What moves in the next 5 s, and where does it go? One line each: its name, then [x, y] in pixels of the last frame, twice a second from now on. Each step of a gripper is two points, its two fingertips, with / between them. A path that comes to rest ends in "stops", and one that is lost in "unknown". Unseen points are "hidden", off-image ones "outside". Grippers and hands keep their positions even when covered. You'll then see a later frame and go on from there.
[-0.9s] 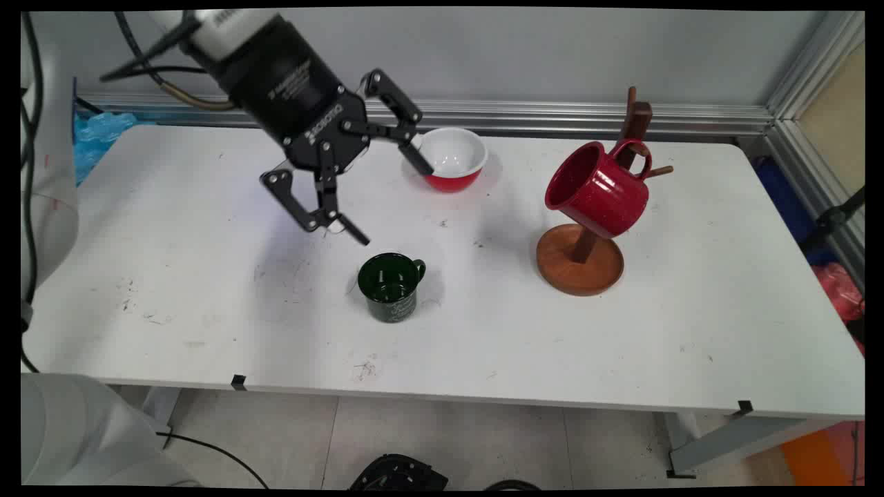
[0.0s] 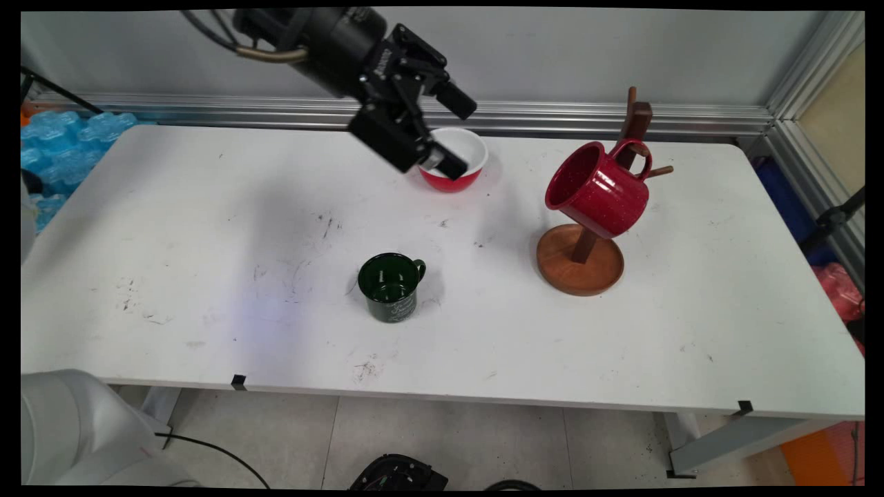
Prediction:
black two-finger gripper: [460, 171]/[471, 110] [505, 150]/[488, 105] [547, 164]/[514, 133] [590, 192]/[553, 156] [634, 220]/[592, 180] [651, 226]/[607, 187] [651, 224]/[621, 198] [635, 217]/[627, 208] [635, 216]/[627, 206] [648, 218]/[640, 209] [629, 220]/[622, 210]

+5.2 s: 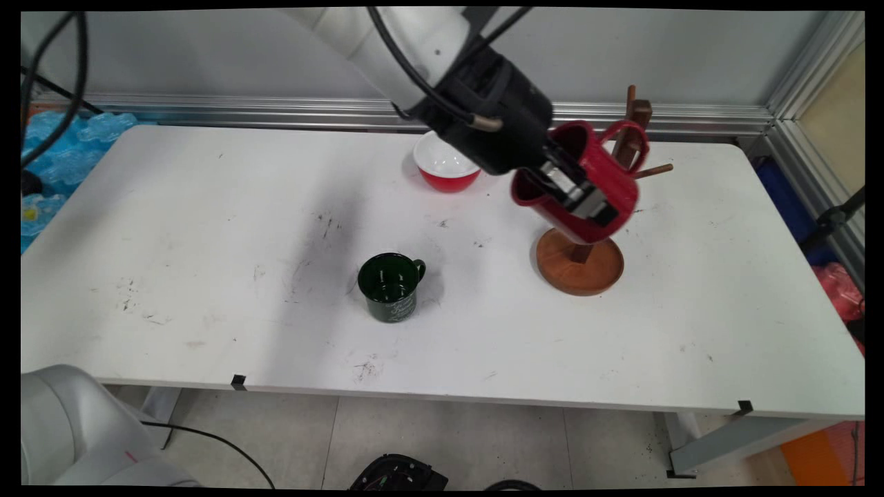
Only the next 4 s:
red mug: [579, 181] [513, 152] [457, 126] [436, 137] [431, 156] [430, 174] [428, 192] [427, 209] [425, 218]
black two-finger gripper: [610, 220]/[604, 210] [542, 186]/[536, 178] [486, 157]/[481, 149] [466, 165]/[461, 157] [459, 178]/[453, 171] [455, 195]/[450, 188] [452, 211]/[446, 204] [450, 227]/[444, 220] [446, 239]/[441, 232]

